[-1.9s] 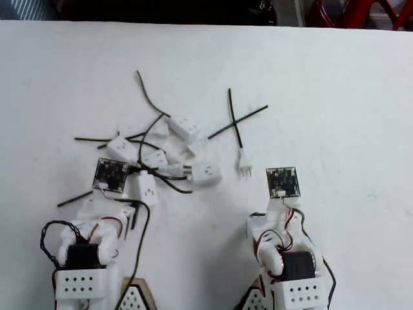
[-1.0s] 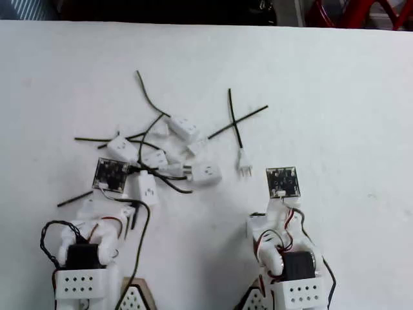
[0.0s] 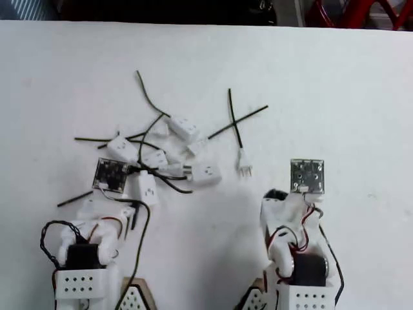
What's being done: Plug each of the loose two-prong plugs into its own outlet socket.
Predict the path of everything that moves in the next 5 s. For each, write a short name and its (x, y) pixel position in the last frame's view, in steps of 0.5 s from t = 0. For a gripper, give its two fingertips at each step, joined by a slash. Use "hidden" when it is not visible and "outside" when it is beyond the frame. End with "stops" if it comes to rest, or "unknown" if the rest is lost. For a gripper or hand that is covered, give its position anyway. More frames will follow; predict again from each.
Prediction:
white two-prong plug with black cord: (243, 161) (243, 161) (243, 161) (242, 162) (241, 163) (240, 164) (240, 167) (242, 171) (242, 160) (219, 160) (192, 175)
left gripper: (111, 197)/(117, 198) (111, 197)/(117, 198) (111, 197)/(117, 198) (111, 197)/(117, 198) (111, 197)/(117, 198) (111, 197)/(117, 198) (111, 197)/(117, 198) (111, 197)/(117, 198) (110, 193)/(121, 195) (108, 165)/(130, 169) (120, 138)/(148, 145)
right gripper: (271, 190)/(276, 190) (256, 168)/(263, 163) (241, 153)/(257, 149) (237, 155)/(255, 152) (236, 161)/(253, 158) (234, 168)/(250, 164) (235, 171)/(250, 167) (237, 173)/(249, 169) (237, 163)/(249, 159) (213, 162)/(224, 158) (185, 176)/(196, 171)

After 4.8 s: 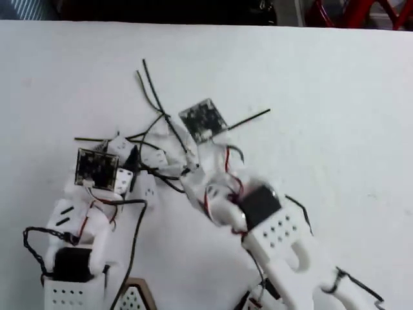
white two-prong plug with black cord: (195, 168) (187, 186) (199, 180) (215, 174) (231, 167) (247, 161) (249, 159) (251, 158) (252, 157) (254, 157) (256, 156)
left gripper: (106, 139)/(136, 145) (139, 137)/(167, 147) (174, 157)/(194, 184) (162, 167)/(187, 191) (149, 178)/(179, 199) (137, 189)/(172, 206) (146, 181)/(171, 196) (152, 175)/(169, 189) (146, 178)/(164, 193) (139, 181)/(158, 197) (134, 183)/(153, 202)
right gripper: (188, 169)/(199, 164) (180, 187)/(192, 180) (192, 181)/(203, 177) (203, 171)/(214, 168) (214, 161)/(225, 158) (225, 150)/(236, 149) (231, 147)/(242, 146) (236, 143)/(247, 143) (238, 142)/(249, 142) (240, 141)/(251, 141) (241, 139)/(252, 140)

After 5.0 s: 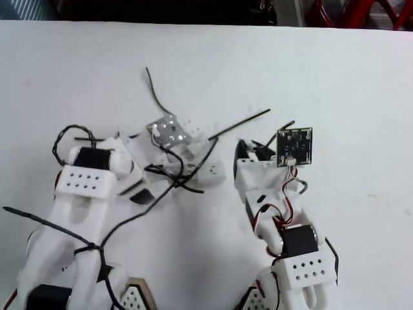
white two-prong plug with black cord: (256, 156) (256, 156) (256, 156) (254, 158) (214, 180) hidden hidden hidden hidden hidden hidden
white outlet socket with black cord: (151, 192) hidden hidden (167, 189) (168, 189) (169, 189) (169, 189) (170, 189) hidden hidden hidden
left gripper: (134, 183)/(153, 202) (146, 189)/(165, 212) (160, 181)/(174, 196) (164, 171)/(184, 190) (115, 181)/(143, 192) (83, 191)/(116, 194) (79, 194)/(112, 194) stops
right gripper: (241, 139)/(252, 140) (241, 139)/(252, 140) (241, 139)/(252, 140) (241, 143)/(251, 143) (199, 173)/(210, 168) (165, 192)/(176, 185) (159, 195)/(170, 188) (161, 192)/(172, 186) stops

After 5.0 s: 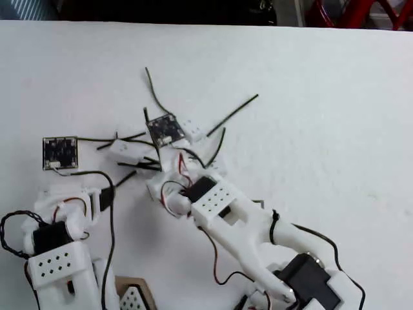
white outlet socket with black cord: hidden (174, 185) hidden hidden hidden (239, 112) (259, 101) hidden hidden (274, 105) (274, 105)
right gripper: (163, 191)/(174, 186) (165, 191)/(176, 185) (167, 191)/(177, 183) (167, 190)/(176, 182) (166, 190)/(174, 182) (190, 148)/(200, 142) (233, 97)/(246, 94) (263, 95)/(276, 95) (257, 100)/(277, 101) (229, 118)/(250, 121) (209, 130)/(228, 133)

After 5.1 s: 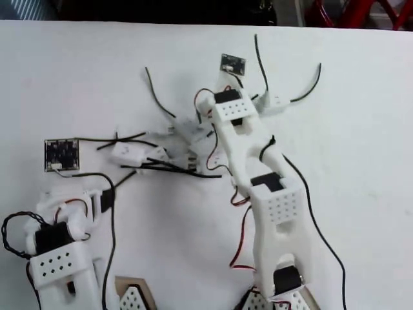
white two-prong plug with black cord: (197, 146) (196, 149) (196, 152) (197, 151) (197, 151) hidden hidden hidden (200, 152) (224, 156) (254, 161)
white two-prong plug with black cord: (181, 162) (180, 165) (177, 170) stops
right gripper: (205, 132)/(224, 135) (205, 136)/(223, 138) (203, 130)/(220, 129) (202, 126)/(219, 123) (191, 145)/(209, 140) (186, 153)/(204, 146) (187, 156)/(206, 149) (189, 159)/(202, 154) (194, 156)/(205, 151) (218, 158)/(229, 152) (247, 161)/(256, 155)

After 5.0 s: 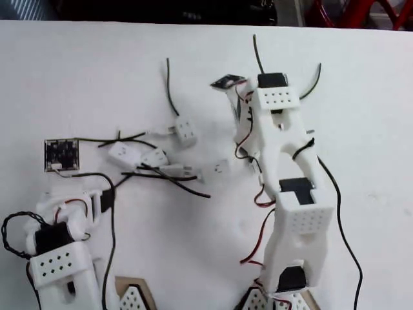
white two-prong plug with black cord: (254, 161) (254, 162) (252, 162) (251, 162) (252, 163) (253, 164) (253, 165) (254, 167) (253, 167) (250, 168) (250, 169)
right gripper: (247, 161)/(256, 155) (248, 167)/(260, 156) (244, 167)/(259, 155) (237, 165)/(255, 154) (241, 166)/(257, 156) (245, 168)/(259, 158) (247, 171)/(258, 161) (249, 169)/(262, 161) (249, 169)/(265, 160) (243, 172)/(257, 162) (249, 172)/(259, 164)

